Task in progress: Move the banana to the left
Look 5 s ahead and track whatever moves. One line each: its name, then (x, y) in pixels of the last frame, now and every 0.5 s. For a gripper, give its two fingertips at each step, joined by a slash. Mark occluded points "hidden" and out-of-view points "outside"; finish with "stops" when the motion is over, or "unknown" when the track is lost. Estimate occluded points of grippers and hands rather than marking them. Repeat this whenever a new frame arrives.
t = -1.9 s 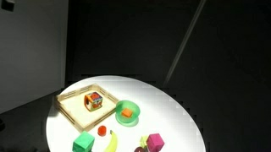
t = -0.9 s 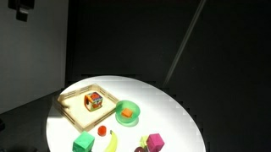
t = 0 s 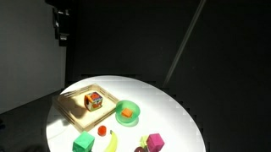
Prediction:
gripper: (62, 47)/(59, 41) (67, 62)/(64, 55) (75, 73)/(70, 66) (84, 81)/(75, 75) (83, 82)/(75, 75) (85, 86)/(77, 78) (92, 96)/(84, 87) (96, 109)/(90, 98) (98, 122)/(92, 109) (102, 134)/(96, 118) (103, 138)/(97, 122)

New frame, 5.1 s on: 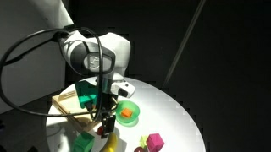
gripper: (103, 138)/(97, 122) (103, 138)/(97, 122) (105, 140)/(100, 123) (109, 146)/(103, 129) (113, 150)/(105, 135) outside/(105, 137) outside/(105, 140) outside/(106, 142) outside/(108, 149) outside/(111, 150) outside/(115, 146)

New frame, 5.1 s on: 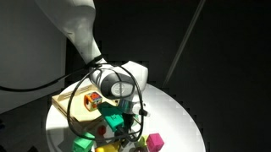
yellow banana: (111, 147) (112, 137) (108, 127) (99, 119) (88, 114) (81, 110) (78, 106) (78, 104) (79, 103) stops
gripper: (120, 150)/(116, 144) (122, 138)/(117, 133) (119, 127)/(113, 122) (109, 117)/(102, 114) (97, 112)/(88, 110) (89, 107)/(80, 106) (86, 105)/(76, 104) (85, 105)/(76, 104) (85, 103)/(76, 103) (86, 98)/(77, 99) (85, 99)/(76, 100)

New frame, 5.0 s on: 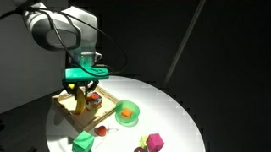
yellow banana: (80, 101) (79, 104) (73, 109) (66, 115) (63, 118) (62, 119) (62, 121) (63, 123) (65, 123) (67, 122) (67, 124)
gripper: (85, 99)/(76, 100) (83, 100)/(74, 102) (77, 105)/(68, 107) (69, 111)/(59, 114) (66, 113)/(56, 116) (66, 113)/(56, 116) (64, 116)/(54, 119) (66, 117)/(56, 121) (67, 117)/(58, 121) (70, 118)/(61, 121) (72, 118)/(60, 122)

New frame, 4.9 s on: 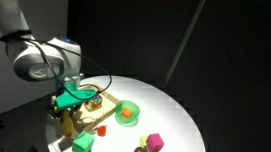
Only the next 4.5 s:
yellow banana: (67, 123) (62, 129) stops
gripper: (71, 118)/(61, 122) (77, 115)/(56, 122) (78, 116)/(56, 121) (79, 119)/(56, 120) (76, 117)/(55, 114) (68, 117)/(50, 110) (59, 111)/(41, 104) (57, 98)/(39, 91) (52, 83)/(33, 77) (47, 73)/(27, 66)

